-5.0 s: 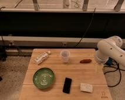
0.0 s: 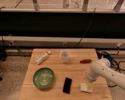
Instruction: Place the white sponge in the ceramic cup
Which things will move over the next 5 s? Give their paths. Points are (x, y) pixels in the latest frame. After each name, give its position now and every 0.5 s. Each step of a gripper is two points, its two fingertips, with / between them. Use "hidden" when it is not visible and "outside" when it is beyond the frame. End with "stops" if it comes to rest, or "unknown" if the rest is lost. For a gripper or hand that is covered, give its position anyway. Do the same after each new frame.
white sponge: (87, 88) (87, 88) (87, 88) (87, 88) (86, 87) (86, 86) (86, 84) (86, 82) (86, 81) (85, 79) (85, 78)
robot's right gripper: (88, 89)/(83, 75) (88, 90)/(82, 75) (87, 90)/(82, 76) (87, 91)/(82, 76) (87, 92)/(82, 77) (87, 95)/(83, 80) (87, 92)/(85, 83) (89, 87)/(88, 85) (89, 85)/(88, 83) (87, 82)/(87, 80) (86, 78)/(85, 76)

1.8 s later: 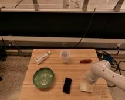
white sponge: (87, 88) (86, 86) (86, 85) (86, 83) (86, 81) (85, 80) (85, 78) (84, 76) (83, 74) (81, 72) (80, 70)
robot's right gripper: (87, 91)/(82, 76) (87, 95)/(83, 79) (88, 94)/(84, 81) (88, 89)/(87, 85) (89, 86)/(88, 84) (88, 83)/(87, 81) (86, 79)/(85, 77) (85, 76)/(84, 74) (84, 73)/(83, 71) (83, 69)/(82, 67) (82, 66)/(81, 64)

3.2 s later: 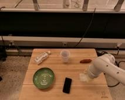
white sponge: (85, 78) (84, 75) (82, 73) (81, 71) (79, 69) (78, 67) (76, 64) (75, 62) (73, 60) (72, 58) (71, 55)
robot's right gripper: (86, 78)/(85, 76) (84, 75)/(84, 73) (84, 71)/(83, 69) (83, 68)/(82, 66) (81, 65)/(80, 63) (79, 63)/(79, 61) (77, 60)/(77, 59) (76, 59)/(75, 57) (74, 58)/(74, 56) (73, 57)/(73, 55) (73, 56)/(72, 55)

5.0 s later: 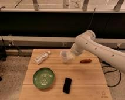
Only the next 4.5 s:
white sponge: (71, 55) (70, 55) (70, 55) (69, 55) (69, 54) (68, 54) (68, 54) (67, 54) stops
robot's right gripper: (73, 56)/(72, 55) (71, 56)/(70, 54) (70, 55)/(69, 53) (70, 54)/(69, 53) (70, 54)/(69, 53) (69, 54)/(69, 52) (69, 54)/(68, 53) (69, 54)/(68, 53) (69, 55)/(68, 52) (68, 51)/(68, 50)

